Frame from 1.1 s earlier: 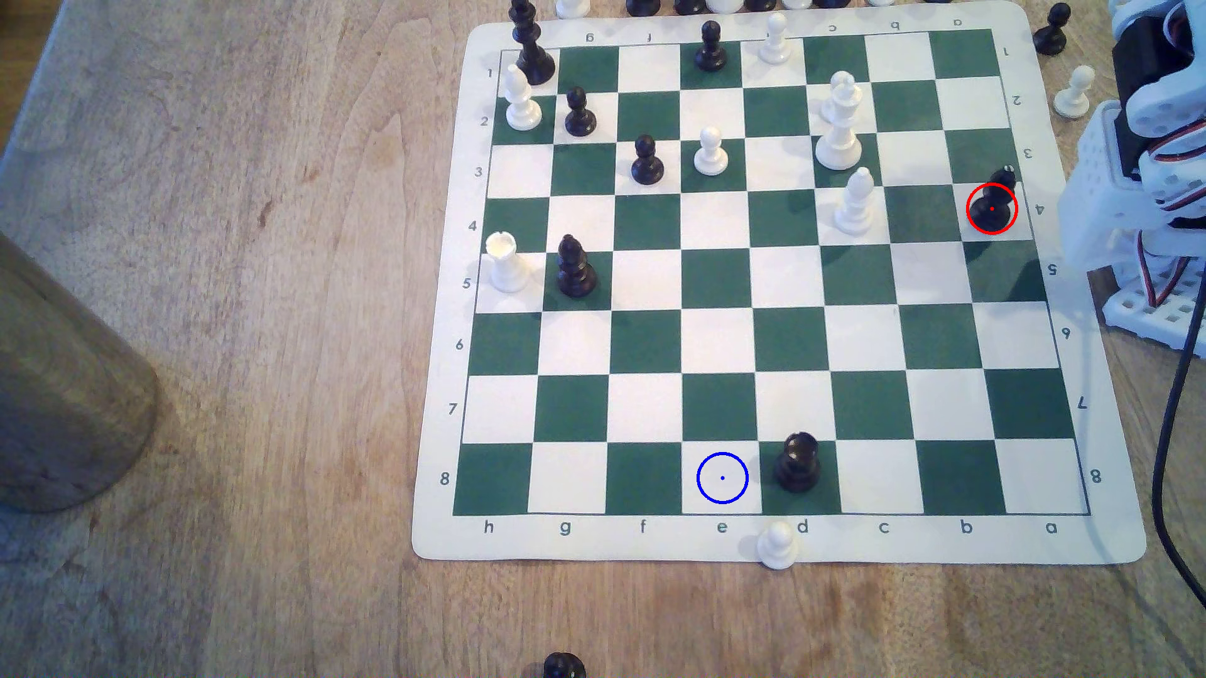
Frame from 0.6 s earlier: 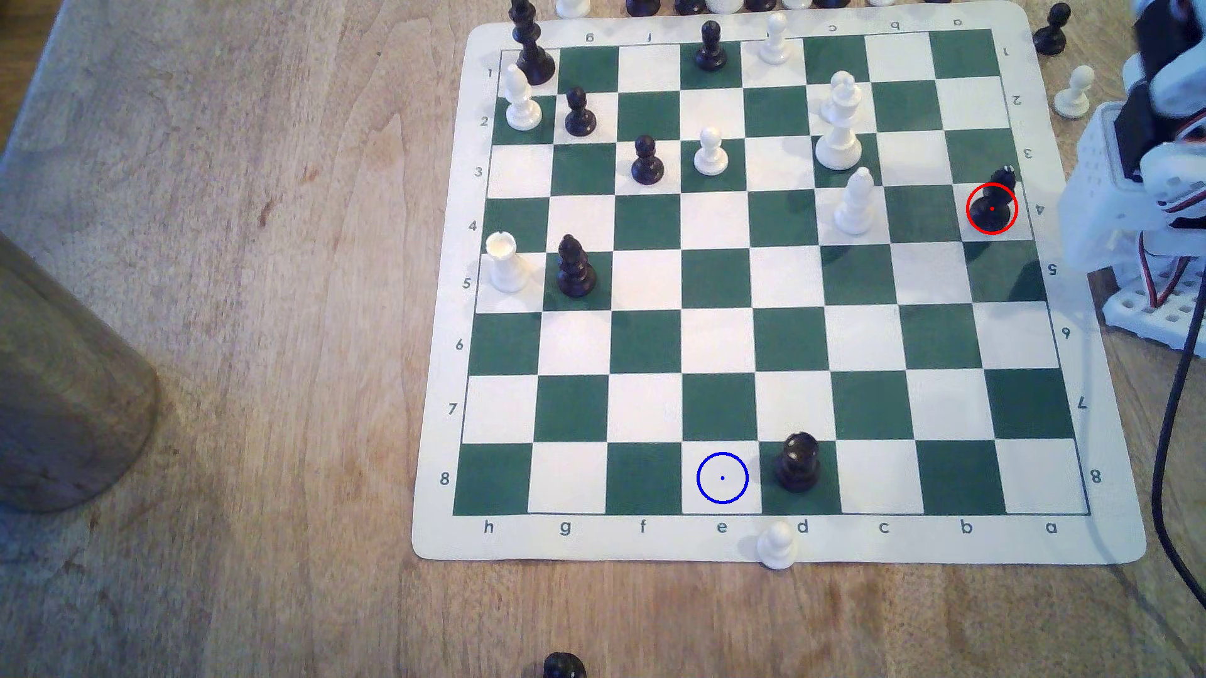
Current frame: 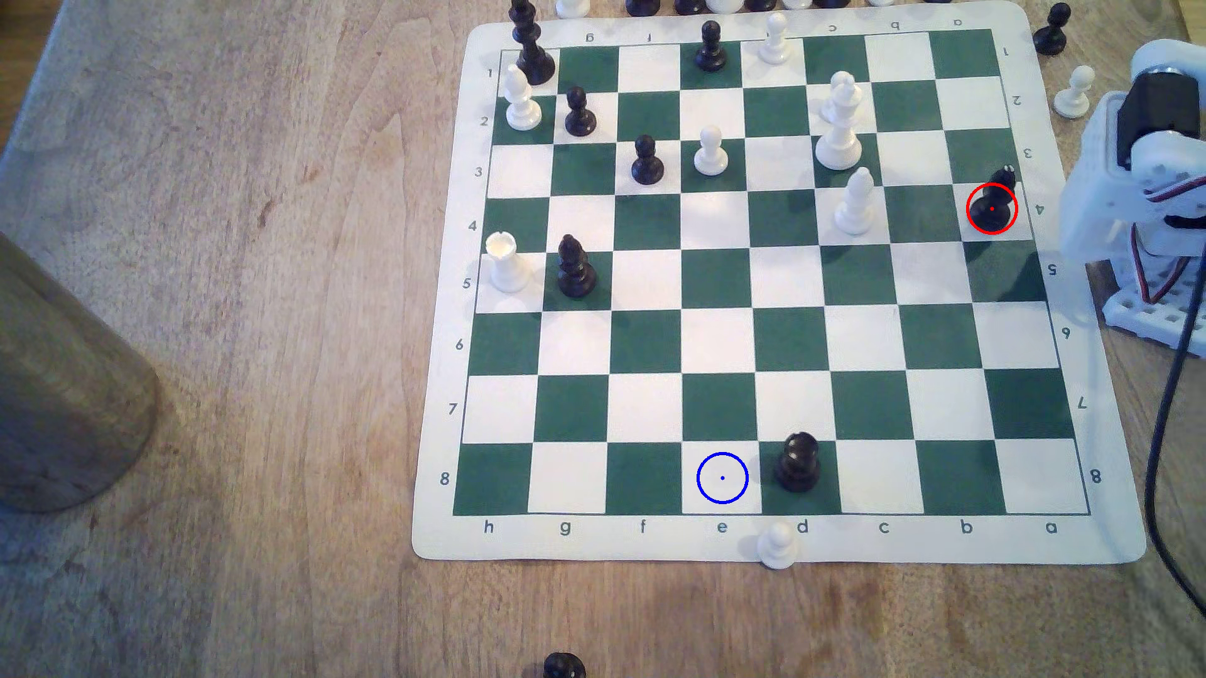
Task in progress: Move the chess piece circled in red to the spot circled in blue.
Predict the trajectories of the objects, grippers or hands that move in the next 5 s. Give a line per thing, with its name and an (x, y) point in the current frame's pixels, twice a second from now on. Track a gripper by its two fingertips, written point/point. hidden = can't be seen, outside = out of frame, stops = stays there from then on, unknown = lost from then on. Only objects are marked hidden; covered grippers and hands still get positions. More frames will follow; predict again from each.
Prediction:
gripper: outside outside (1002, 81)/(1002, 82) (1007, 109)/(1003, 126) (1014, 136)/(1008, 166) (1007, 156)/(999, 185) (1005, 168)/(996, 199) (1006, 176)/(999, 201) (997, 178)/(991, 201) (1004, 179)/(1001, 194) (1005, 181)/(1002, 191)

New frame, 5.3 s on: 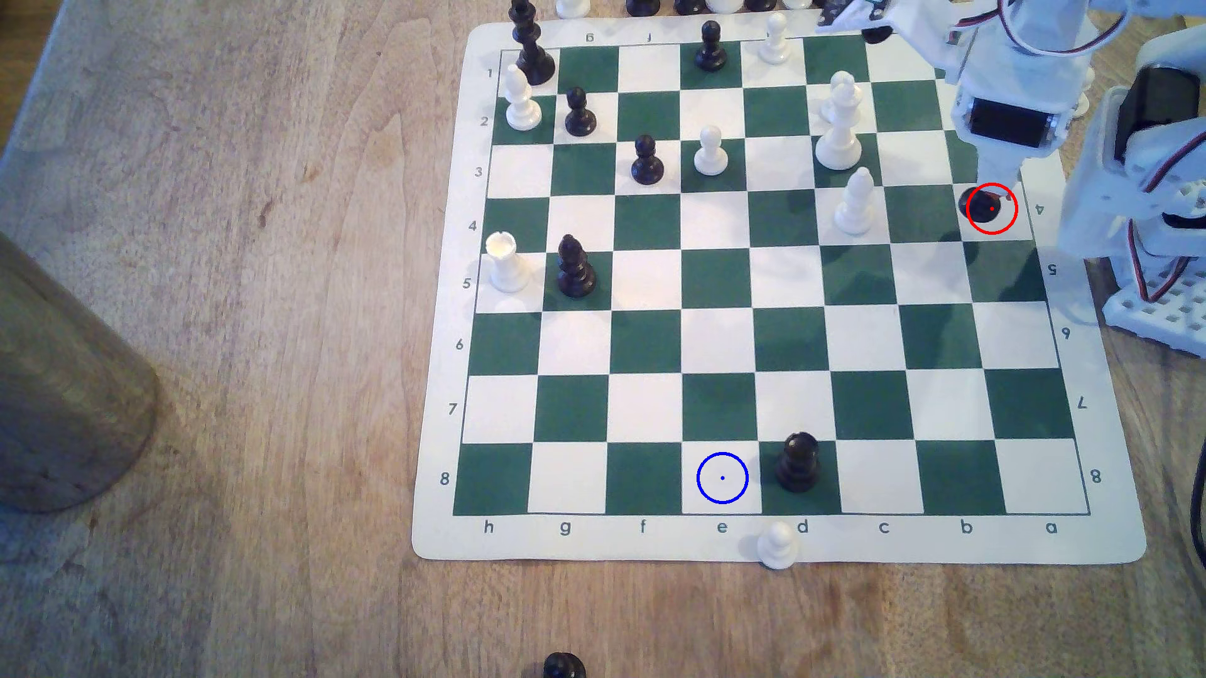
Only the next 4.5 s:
black bishop: (986, 190) (903, 279) (821, 368) (752, 444) (737, 464) (729, 451) (724, 463) stops
gripper: (999, 171)/(997, 182) (922, 184)/(922, 197) (795, 291)/(796, 305) (779, 428)/(782, 442) (758, 439)/(762, 453) (743, 425)/(746, 439) (734, 435)/(737, 449) (745, 446)/(747, 460) (732, 448)/(741, 500) (776, 369)/(788, 444)

